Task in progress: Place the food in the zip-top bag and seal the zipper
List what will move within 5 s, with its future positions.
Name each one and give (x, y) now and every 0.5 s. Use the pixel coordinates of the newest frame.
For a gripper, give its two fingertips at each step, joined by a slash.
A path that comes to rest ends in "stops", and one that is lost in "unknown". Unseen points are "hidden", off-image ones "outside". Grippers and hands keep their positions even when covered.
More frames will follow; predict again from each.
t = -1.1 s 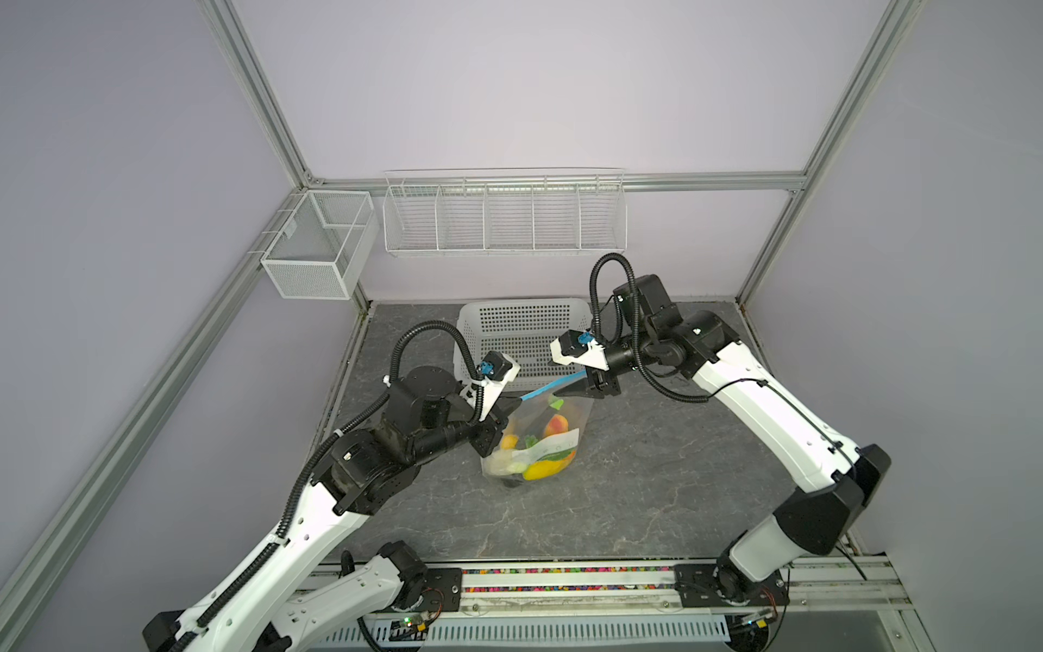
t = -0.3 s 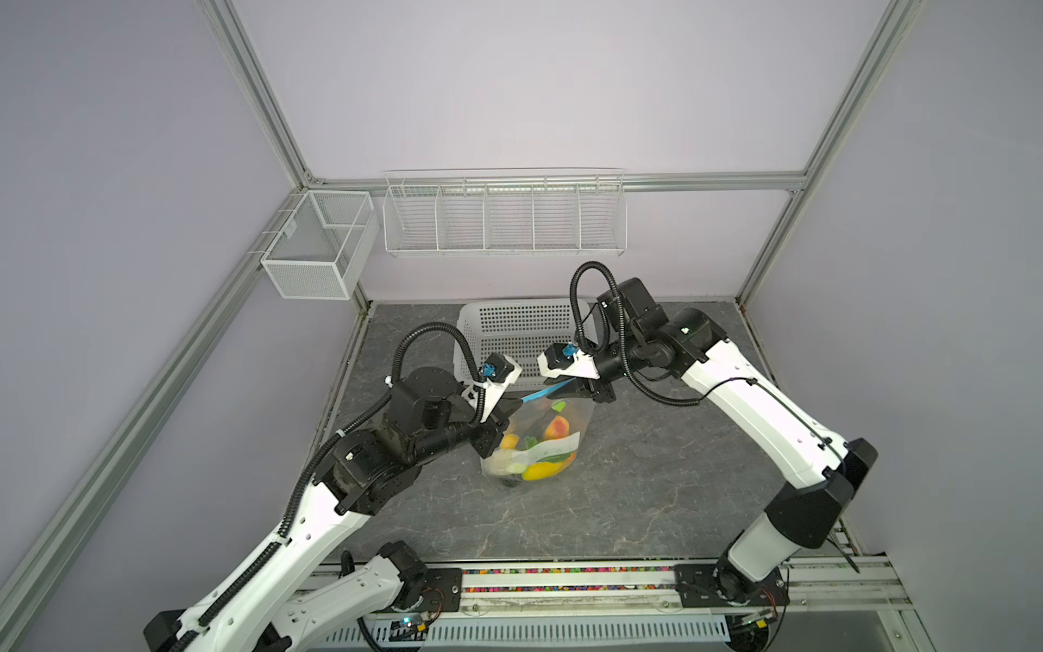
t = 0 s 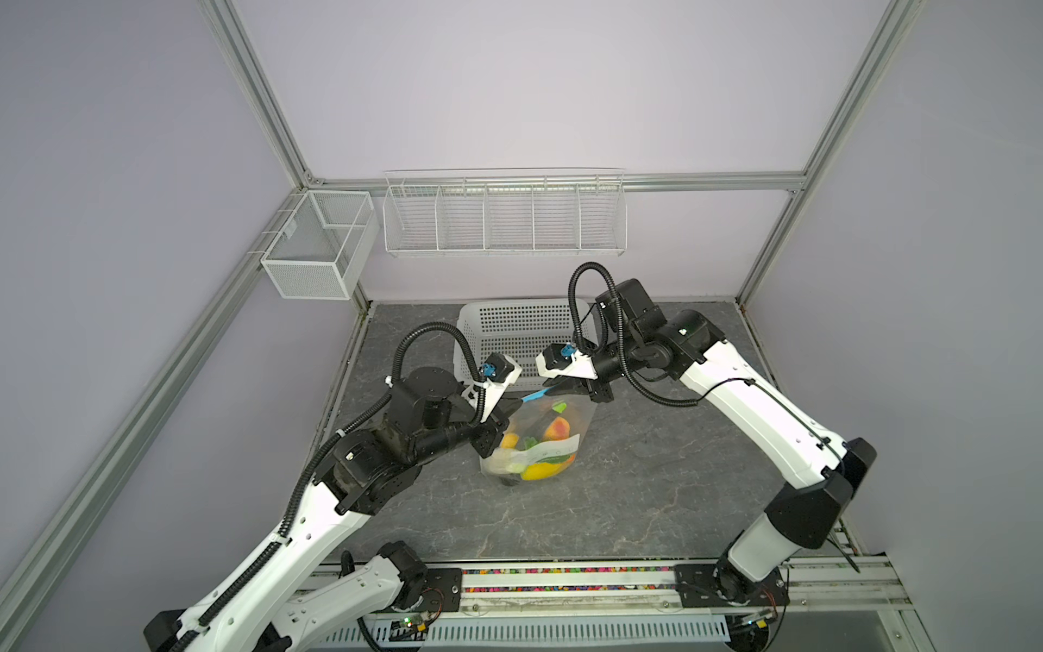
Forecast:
clear zip-top bag with food: (538, 434) (538, 434) (557, 409) (592, 381) (619, 390) (650, 387) (663, 392) stops
left gripper: (518, 398)/(523, 401) (497, 399)/(530, 403) (474, 390)/(510, 390) (460, 396)/(497, 393) (461, 396)/(498, 393) (477, 398)/(512, 396) (490, 398)/(523, 396) (497, 394)/(530, 392) (467, 377)/(496, 374) (400, 375)/(427, 376) (389, 380)/(415, 382)
right gripper: (544, 393)/(548, 388) (551, 388)/(554, 383) (562, 367)/(566, 363) (603, 337)/(608, 334) (634, 347)/(639, 344) (685, 343)/(690, 340) (689, 360)/(694, 356) (695, 358)/(708, 357) (703, 333)/(725, 335) (695, 373)/(719, 375) (694, 382)/(718, 383)

